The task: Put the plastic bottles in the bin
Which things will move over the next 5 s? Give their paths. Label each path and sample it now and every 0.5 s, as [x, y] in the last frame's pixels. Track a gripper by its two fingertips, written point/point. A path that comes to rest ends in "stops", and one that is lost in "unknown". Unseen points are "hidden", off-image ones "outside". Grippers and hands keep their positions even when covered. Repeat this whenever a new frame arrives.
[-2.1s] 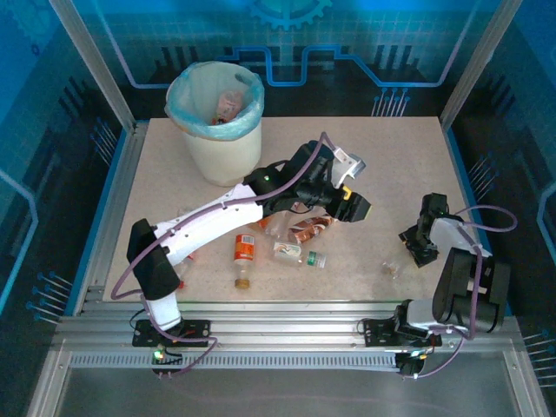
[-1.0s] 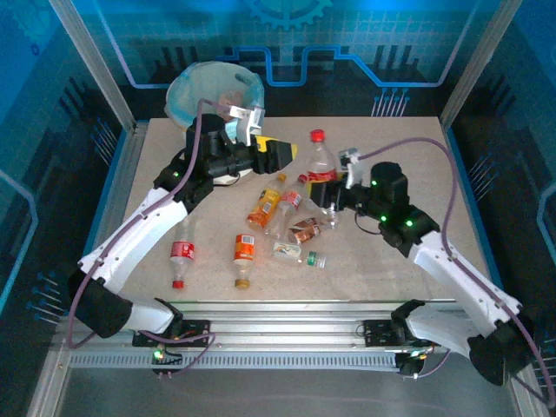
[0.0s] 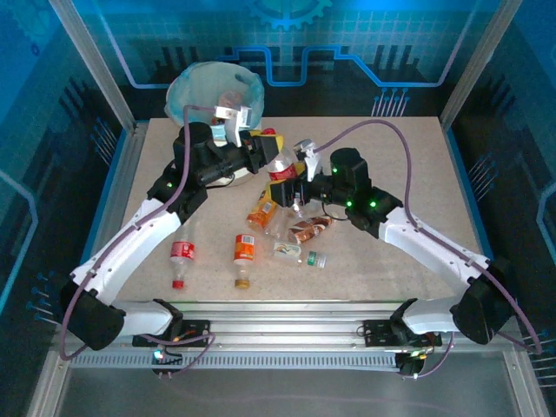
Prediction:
clear bottle with red label and cap: [283, 175] [251, 134] [215, 83] [215, 101] [215, 119] hidden hidden hidden hidden [209, 127] [209, 127]
clear bottle with orange label: [244, 256] [244, 256] [244, 256] [244, 256] [244, 256] [244, 256] [244, 256] [244, 256] [244, 256] [240, 256] [232, 257]
robot's left gripper: [275, 135]/[281, 137] [228, 88]/[237, 89] [193, 36]/[204, 35] [202, 46]/[213, 45] [208, 95]/[217, 96] [192, 98]/[213, 96] [170, 67]/[195, 63] [197, 159]/[219, 162] [193, 201]/[216, 202] [182, 200]/[208, 200] [179, 200]/[206, 200]
robot's right gripper: [269, 185]/[285, 171] [279, 171]/[303, 153] [271, 173]/[294, 157] [230, 132]/[256, 122] [233, 157]/[258, 151] [235, 159]/[259, 154] [245, 155]/[270, 147] [257, 211]/[280, 199] [240, 262]/[262, 249] [237, 266]/[259, 254] [235, 272]/[256, 261]

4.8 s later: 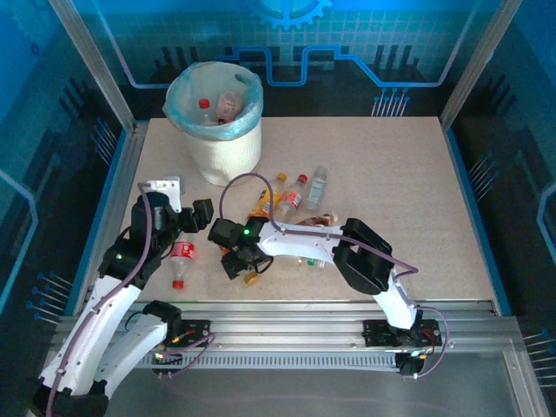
clear bottle with orange label: [234, 256] [231, 257] [229, 244] [228, 228] [234, 213] [237, 208] [237, 208] [232, 188] [225, 156] [223, 105] [228, 94]
robot's left gripper: [180, 200]/[206, 200] [179, 201]/[206, 200] [179, 201]/[206, 200] [183, 188]/[210, 186] [207, 183]/[228, 181] [215, 185]/[233, 180] [217, 188]/[235, 183] [223, 188]/[235, 184] [212, 173]/[226, 170] [202, 77]/[221, 76] [213, 67]/[231, 66]
robot's right gripper: [236, 269]/[258, 258] [234, 272]/[253, 263] [235, 271]/[251, 263] [234, 249]/[249, 241] [239, 225]/[254, 217] [237, 226]/[251, 219] [238, 224]/[252, 216] [238, 224]/[253, 216] [243, 218]/[267, 204] [260, 180]/[288, 165] [267, 167]/[294, 155]

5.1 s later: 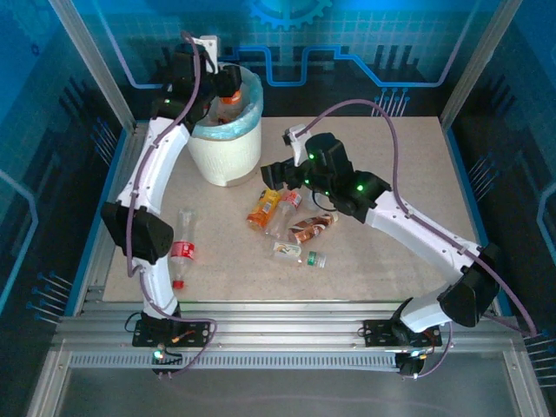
clear bottle with red label and cap: [209, 127] hidden hidden hidden hidden hidden hidden hidden hidden [198, 125] [198, 125]
clear bottle with orange label: [229, 96] [228, 114] [227, 117] stops
robot's left gripper: [216, 72]/[233, 71] [221, 95]/[238, 94] [219, 101]/[235, 99] [219, 101]/[234, 99] [218, 101]/[234, 99] [218, 102]/[233, 100] [215, 97]/[237, 93] [217, 84]/[236, 80] [211, 82]/[231, 77] [175, 155]/[201, 151] [169, 214]/[195, 208]
robot's right gripper: [266, 167]/[293, 155] [267, 168]/[293, 157] [270, 166]/[296, 156] [273, 163]/[299, 154] [272, 165]/[297, 156] [270, 167]/[295, 159] [270, 167]/[295, 158] [272, 166]/[297, 158] [277, 168]/[301, 163] [253, 197]/[276, 189] [244, 215]/[267, 204]

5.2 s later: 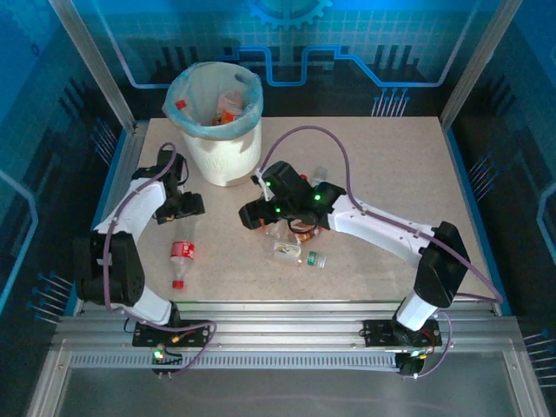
clear bottle with red label and cap: [182, 246] [183, 246] [181, 235] [158, 180] [145, 101] [181, 68] [213, 93] [220, 107] [224, 111] [226, 113] [228, 115]
robot's left gripper: [172, 219]/[197, 213] [177, 232]/[199, 228] [173, 224]/[189, 221] [133, 161]/[150, 154] [102, 81]/[118, 72] [162, 37]/[178, 34] [206, 74]/[220, 73] [212, 98]/[232, 99] [210, 90]/[231, 91] [214, 96]/[231, 96] [213, 102]/[231, 102]
robot's right gripper: [246, 215]/[269, 205] [245, 216]/[269, 205] [247, 219]/[271, 208] [254, 200]/[278, 187] [265, 186]/[288, 172] [251, 162]/[274, 148] [252, 162]/[275, 149] [252, 162]/[274, 150] [251, 164]/[273, 151] stops

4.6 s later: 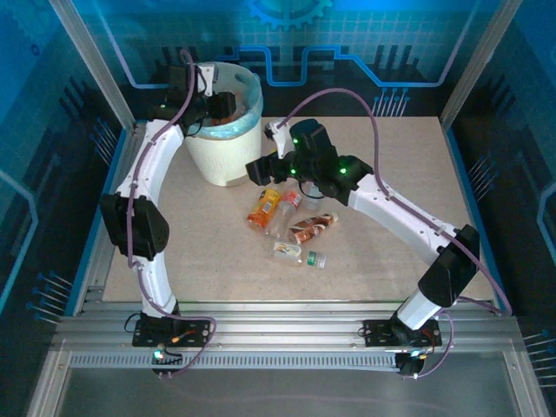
orange juice bottle with yellow cap: [266, 203] [266, 203] [266, 203] [266, 203] [266, 203] [264, 202] [260, 200] [255, 200] [251, 207] [248, 220] [243, 222]
robot's left gripper: [215, 103]/[231, 102] [212, 100]/[230, 100] [208, 87]/[231, 91] [221, 156]/[241, 168] [198, 173]/[222, 183] [188, 171]/[215, 180] [187, 172]/[214, 180] [186, 172]/[213, 181] [180, 172]/[209, 179] [172, 163]/[202, 165] [188, 176]/[213, 172]
robot's right gripper: [250, 166]/[272, 154] [251, 167]/[273, 155] [275, 162]/[300, 154] [268, 188]/[293, 184] [248, 205]/[273, 202] [247, 209]/[272, 208] [241, 210]/[266, 209] [243, 214]/[262, 214] [236, 220]/[254, 219] [245, 239]/[262, 236] [241, 247]/[253, 242]

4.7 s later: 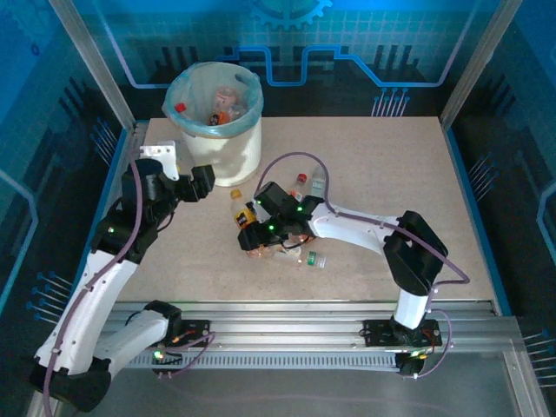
orange juice bottle with yellow cap: [248, 226] [241, 219] [234, 212] [228, 206] [226, 205] [224, 205] [211, 148] [203, 86] [215, 91] [220, 98] [217, 103]
robot's left gripper: [179, 167]/[207, 166] [189, 176]/[214, 170] [198, 175]/[213, 169] [203, 171]/[213, 166] [204, 170]/[212, 166] [200, 169]/[207, 166] [172, 127]/[180, 123] [168, 45]/[178, 43] [189, 24]/[200, 25] [222, 51]/[230, 55] [196, 70]/[204, 71]
robot's right gripper: [243, 245]/[258, 241] [237, 238]/[248, 230] [232, 232]/[241, 222] [230, 235]/[237, 224] [229, 236]/[237, 225] [227, 239]/[239, 220] [243, 214]/[263, 188] [250, 196]/[274, 170] [247, 182]/[271, 156] [250, 189]/[272, 163] [248, 190]/[269, 164]

